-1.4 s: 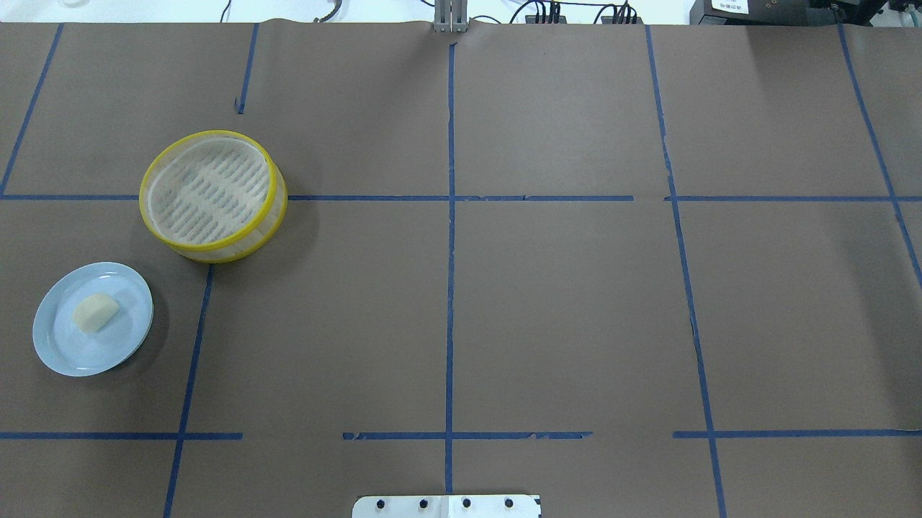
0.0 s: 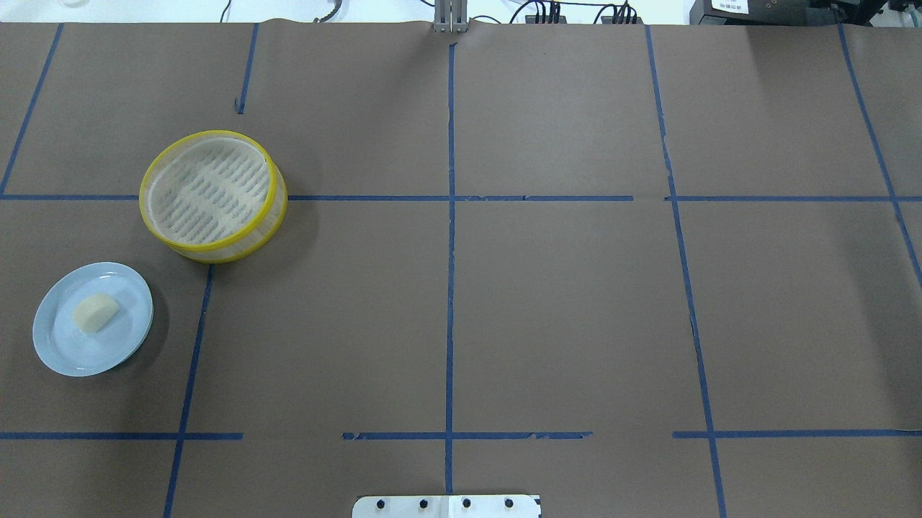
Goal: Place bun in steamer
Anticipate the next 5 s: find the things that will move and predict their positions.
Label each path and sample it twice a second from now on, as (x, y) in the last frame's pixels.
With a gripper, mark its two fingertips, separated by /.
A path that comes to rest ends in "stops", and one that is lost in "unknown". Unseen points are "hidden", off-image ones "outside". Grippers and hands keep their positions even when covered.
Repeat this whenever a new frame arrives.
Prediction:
white steamed bun: (95, 311) (95, 311) (95, 311) (95, 311) (95, 311) (95, 311) (95, 311) (94, 310) (95, 302) (107, 250) (153, 209)
robot's left gripper: outside outside (46, 252)/(91, 270) (79, 285)/(122, 306) (82, 297)/(122, 318) (84, 300)/(120, 319) (83, 302)/(117, 319) (85, 297)/(110, 311) (95, 293)/(111, 302) (100, 239)/(116, 246) (152, 193)/(168, 195)

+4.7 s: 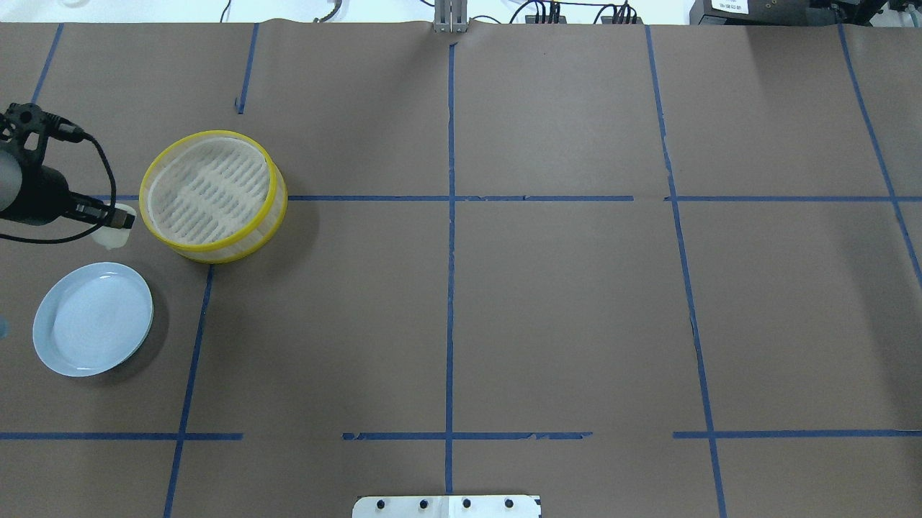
white steamed bun: (114, 226) (170, 202) (209, 207) stops
robot's left gripper: (115, 218)/(131, 223) (168, 194)/(184, 195) (209, 202)/(225, 202) (210, 207)/(230, 207) (197, 200)/(239, 201) (141, 150)/(195, 153) outside/(4, 139) outside outside stops

